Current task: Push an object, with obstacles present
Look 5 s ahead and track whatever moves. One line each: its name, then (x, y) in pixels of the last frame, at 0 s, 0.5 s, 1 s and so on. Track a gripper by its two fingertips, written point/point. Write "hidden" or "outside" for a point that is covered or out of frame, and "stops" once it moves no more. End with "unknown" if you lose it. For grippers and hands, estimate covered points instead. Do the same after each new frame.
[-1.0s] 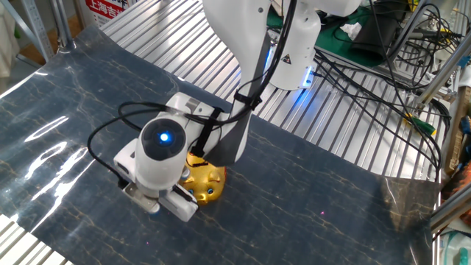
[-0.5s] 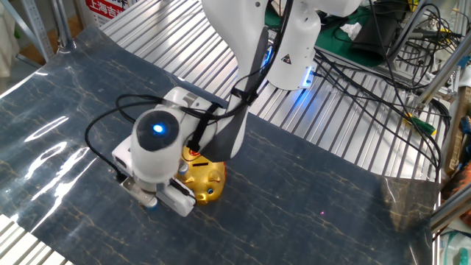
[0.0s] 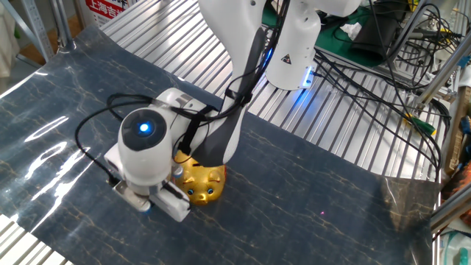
gripper: (151, 204)/(151, 204) (147, 213)/(147, 213) (141, 214)/(141, 214) (138, 211)/(138, 211) (141, 202)/(141, 202) (141, 200)/(141, 200) (142, 201)/(142, 201) (142, 201)/(142, 201) (144, 197)/(144, 197) (151, 198)/(151, 198) (153, 196)/(153, 196)

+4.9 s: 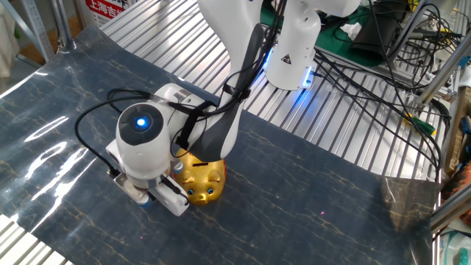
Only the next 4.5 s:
gripper: (153, 196)/(153, 196) (159, 196)/(159, 196) (156, 191)/(156, 191) (153, 181)/(153, 181) (148, 170)/(148, 170) (143, 160)/(143, 160) (144, 155)/(144, 155) (146, 152)/(146, 152) (155, 148)/(155, 148) (159, 144)/(159, 144)

